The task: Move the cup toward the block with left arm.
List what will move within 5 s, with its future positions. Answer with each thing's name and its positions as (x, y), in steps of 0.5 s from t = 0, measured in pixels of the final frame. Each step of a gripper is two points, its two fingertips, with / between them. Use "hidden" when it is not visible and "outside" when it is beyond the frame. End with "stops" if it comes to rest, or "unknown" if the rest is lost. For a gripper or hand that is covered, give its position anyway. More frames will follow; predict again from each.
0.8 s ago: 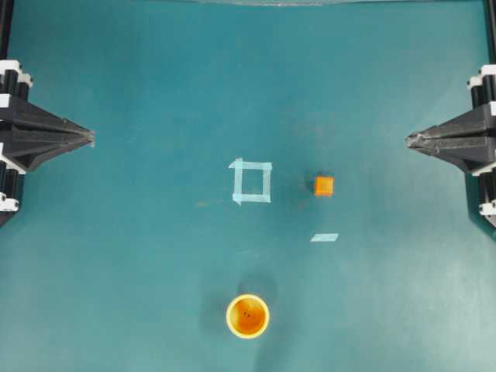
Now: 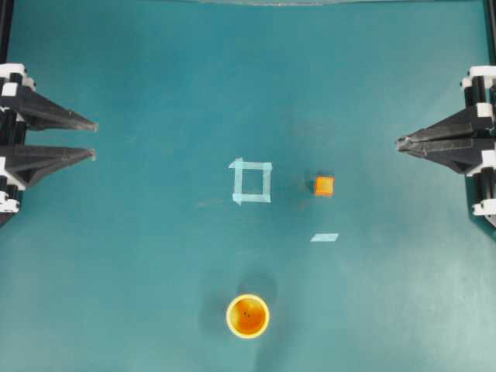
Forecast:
orange cup: (248, 315) (248, 315) (248, 315) (248, 315) (248, 315) (251, 313) (254, 310) (260, 308) (279, 279) (311, 233) (329, 201)
robot's left gripper: (91, 117)/(86, 157) (113, 116)/(107, 179) (144, 162)/(132, 225) (194, 232)/(176, 293) (212, 268)/(193, 323) (245, 291)/(227, 344) (263, 288)/(246, 341) (268, 291)/(255, 330) (283, 265)/(271, 306) (324, 210)/(315, 253) (333, 155)/(330, 196)

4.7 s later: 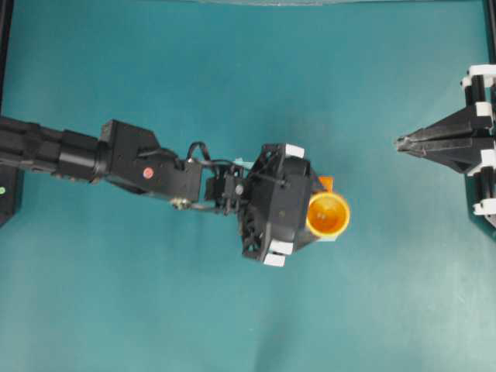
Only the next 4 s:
orange cup: (327, 215) (331, 191) (335, 168) stops
robot's left gripper: (334, 192)/(326, 235) (336, 150)/(333, 191) (339, 151)/(336, 192) (340, 150)/(340, 191) stops

